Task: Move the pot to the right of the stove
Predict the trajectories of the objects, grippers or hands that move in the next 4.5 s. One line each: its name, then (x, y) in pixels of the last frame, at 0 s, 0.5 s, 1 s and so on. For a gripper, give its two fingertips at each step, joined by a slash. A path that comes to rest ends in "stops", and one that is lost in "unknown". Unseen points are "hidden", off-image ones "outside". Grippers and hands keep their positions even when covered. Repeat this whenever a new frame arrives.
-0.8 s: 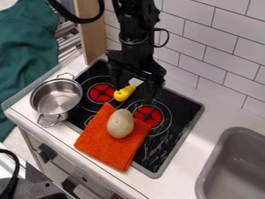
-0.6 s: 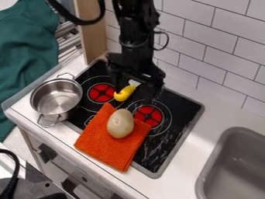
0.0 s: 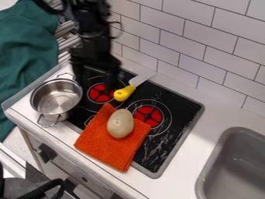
steel pot with two handles: (57, 100) (57, 100) (57, 100) (57, 99) (56, 94) (104, 70) (164, 85) (187, 105) (180, 104) (178, 106)
black robot gripper: (81, 86)/(109, 93) (66, 97)/(90, 105) (69, 105)/(91, 112) (72, 106)/(86, 111) (72, 102)/(78, 107) (123, 83)/(128, 87) (182, 99)/(187, 106) (203, 119)/(209, 127) (193, 117)/(199, 125) (185, 120)/(197, 130)

